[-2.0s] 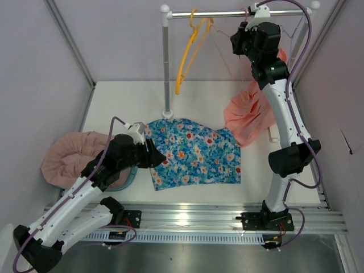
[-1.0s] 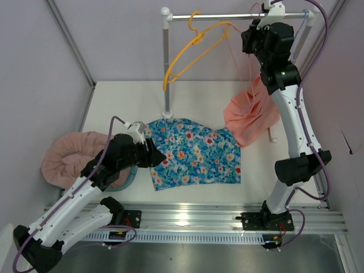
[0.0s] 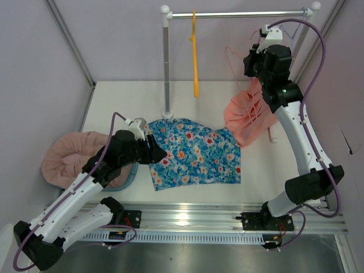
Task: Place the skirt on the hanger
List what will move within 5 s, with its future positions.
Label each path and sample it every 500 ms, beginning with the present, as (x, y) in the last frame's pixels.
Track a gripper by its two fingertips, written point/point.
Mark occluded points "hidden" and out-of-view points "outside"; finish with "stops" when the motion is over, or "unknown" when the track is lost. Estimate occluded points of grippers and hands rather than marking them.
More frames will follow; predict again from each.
blue floral skirt: (192, 154) (192, 154) (192, 154) (192, 154) (192, 154) (192, 154) (192, 154) (191, 154) (187, 160) (181, 167) (187, 170)
thin pink hanger: (246, 78) (247, 115) (213, 179) (205, 193) (199, 198) (195, 197) (194, 197) (195, 192) (198, 185) (199, 183) (209, 180)
robot's left gripper: (157, 153)/(166, 153) (158, 155)/(167, 155) (156, 167)/(164, 165) (157, 175)/(164, 172) (157, 179)/(165, 177) (153, 188)/(161, 185) (154, 187)/(161, 185) (161, 179)/(161, 179) (146, 167)/(146, 167) (132, 157)/(132, 157) (143, 162)/(145, 161)
robot's right gripper: (246, 59)/(247, 59) (244, 87)/(244, 87) (207, 158)/(207, 158) (192, 179)/(192, 179) (187, 183)/(187, 183) (184, 181)/(184, 181) (183, 181)/(183, 181) (185, 177)/(185, 177) (193, 169)/(193, 169) (198, 169)/(199, 169) (207, 164)/(207, 164)

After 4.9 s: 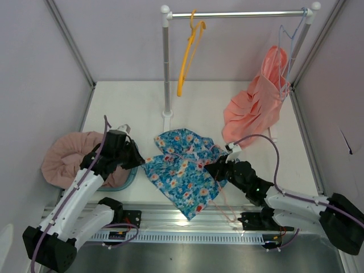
blue floral skirt: (185, 170) (198, 167) (196, 166) (196, 166) (196, 166) (198, 167) (201, 169) (199, 170) (202, 167) (216, 158) (230, 136)
thin pink hanger: (207, 181) (219, 177) (216, 176) (215, 176) (215, 176) (216, 174) (218, 172) (216, 172) (218, 164) (231, 147) (245, 122)
orange plastic hanger: (191, 51) (193, 51) (197, 52) stops
robot's left gripper: (142, 162)/(144, 161) (155, 163)/(167, 163) (191, 188)/(202, 196) (210, 200)/(221, 211) (207, 197)/(215, 203) (213, 207)/(213, 207) (213, 213)/(213, 213) (215, 210)/(215, 210) (212, 204)/(219, 212) (175, 169)/(183, 174) (151, 155)/(159, 158)
robot's right gripper: (206, 165)/(206, 165) (216, 163)/(216, 162) (214, 161)/(214, 161) (214, 160)/(214, 160) (214, 160)/(214, 160) (214, 157)/(214, 157) (214, 152)/(214, 152) (207, 154)/(207, 153) (208, 147)/(209, 146) (228, 129)/(228, 129) (247, 103)/(248, 103)

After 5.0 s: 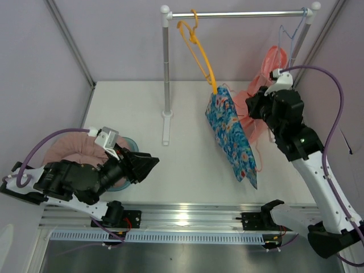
blue floral skirt: (231, 134) (244, 89) (237, 65) (245, 63) (242, 70) (248, 76) (251, 78) (252, 79) (253, 78) stops
thin pink hanger: (246, 119) (262, 69) (271, 40) (265, 43) (265, 49) (267, 52) (270, 54) stops
orange plastic hanger: (198, 52) (197, 52) (195, 52) (195, 51) (193, 50) (192, 50) (192, 51) stops
robot's left gripper: (151, 155)/(158, 158) (145, 153)/(152, 156) (145, 154)/(152, 158) (146, 156)/(153, 160) (147, 156)/(155, 161) (145, 156)/(154, 160) (144, 149)/(155, 153) (127, 139)/(140, 136) (113, 162)/(124, 152) (113, 170)/(118, 165) (107, 139)/(107, 139)
robot's right gripper: (249, 99)/(249, 99) (264, 57)/(264, 57) (269, 27)/(270, 27) (265, 25)/(265, 25) (262, 33)/(263, 33) (258, 36)/(272, 40) (265, 45)/(281, 52) (264, 78)/(280, 85) (250, 123)/(264, 126) (246, 129)/(260, 131) (244, 128)/(257, 130)

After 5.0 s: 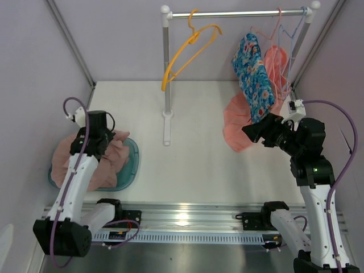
dusty pink gathered skirt: (90, 160) (119, 141) (137, 135) (160, 159) (177, 171) (185, 171) stops
robot's left gripper: (106, 135)/(106, 135) (117, 101)/(117, 101) (141, 93)/(141, 93) (201, 129)/(201, 129) (229, 167)/(229, 167) (247, 163)/(250, 164) (244, 160)/(253, 167) (223, 139)/(233, 150) (133, 31)/(154, 35) (147, 25)/(165, 30) (162, 37)/(176, 42)
robot's right gripper: (243, 127)/(257, 130) (241, 121)/(255, 123) (241, 117)/(256, 119) (248, 119)/(264, 122) (250, 131)/(267, 135) (251, 132)/(269, 136) (252, 131)/(269, 135) (247, 115)/(262, 115) (244, 128)/(261, 131) stops

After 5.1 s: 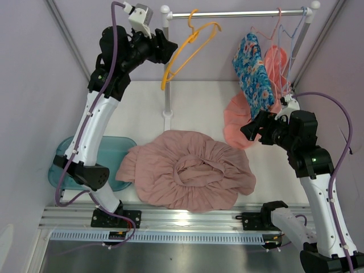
orange plastic hanger: (189, 49) (189, 49) (190, 49) (191, 49) (192, 46) (191, 47) (191, 58) (190, 92) (177, 140) (163, 167) (166, 174)
robot's left gripper: (164, 40)/(177, 45) (170, 49)/(181, 54) (178, 54)/(188, 58) (184, 54)/(185, 55) (186, 52)/(187, 52) (184, 45)/(185, 45) (181, 66)/(182, 67) (177, 89)/(178, 90) (163, 152)/(164, 153) (148, 173)/(149, 174) (153, 180)/(154, 181)
robot's right gripper: (242, 128)/(258, 130) (242, 128)/(258, 130) (242, 129)/(258, 131) (242, 129)/(259, 131) (243, 129)/(259, 131) (243, 129)/(259, 131) (243, 130)/(260, 132) (242, 136)/(257, 137) (217, 183)/(228, 181) (219, 174)/(228, 174) (225, 168)/(226, 168)

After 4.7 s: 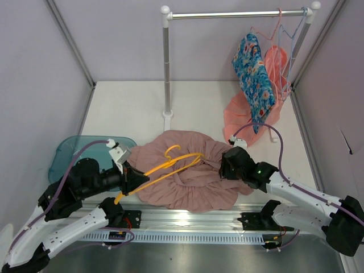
orange plastic hanger: (162, 172) (168, 176) (179, 171) (192, 168) (206, 167) (213, 167) (215, 167) (216, 167) (217, 164) (216, 159) (216, 155)
dusty pink gathered skirt: (187, 171) (188, 171) (190, 172) (194, 174) (200, 176) (203, 177) stops
robot's left gripper: (149, 176)/(149, 177) (155, 180)/(156, 181) (166, 175)/(167, 176) (181, 171)/(182, 172) (196, 169)/(197, 170) (203, 168)/(203, 169) (203, 168)/(204, 169) (204, 169)/(205, 170) (194, 161)/(200, 167) (170, 158)/(177, 163) (188, 185)/(198, 190)
robot's right gripper: (220, 171)/(227, 171) (226, 168)/(226, 168) (226, 164)/(226, 164) (225, 161)/(225, 160) (220, 164)/(220, 164) (221, 168)/(227, 167) (218, 158)/(228, 156) (218, 157)/(224, 156) (223, 153)/(225, 153) (225, 146)/(226, 146) (225, 144)/(226, 144)

